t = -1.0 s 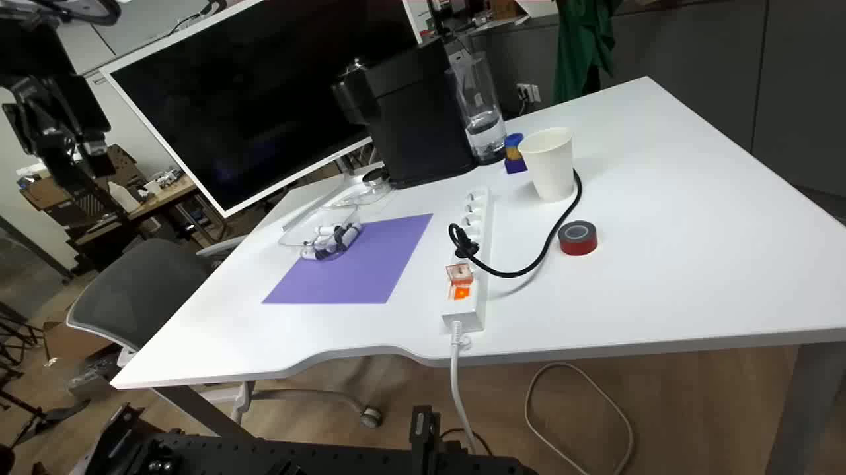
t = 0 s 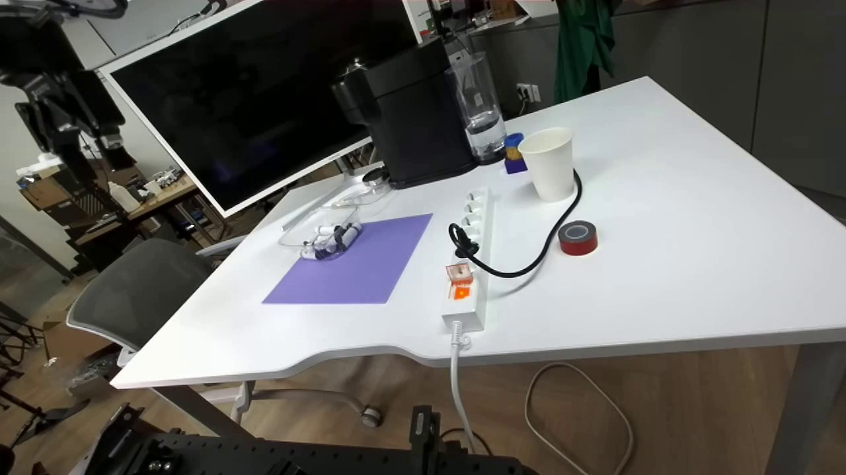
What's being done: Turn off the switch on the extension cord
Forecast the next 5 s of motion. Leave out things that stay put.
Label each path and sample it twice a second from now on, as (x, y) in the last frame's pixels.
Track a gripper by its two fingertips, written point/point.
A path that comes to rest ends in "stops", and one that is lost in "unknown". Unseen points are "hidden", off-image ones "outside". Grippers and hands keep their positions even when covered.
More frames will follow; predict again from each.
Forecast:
black robot gripper: (87, 181)/(127, 165) (203, 161)/(244, 138) (288, 169)/(338, 153) (330, 180)/(377, 161) (369, 197)/(409, 178) (402, 221)/(430, 208) (435, 245)/(450, 239) (453, 270)/(461, 267) (454, 286)/(461, 283) (457, 288)/(463, 285) (450, 284)/(456, 281)

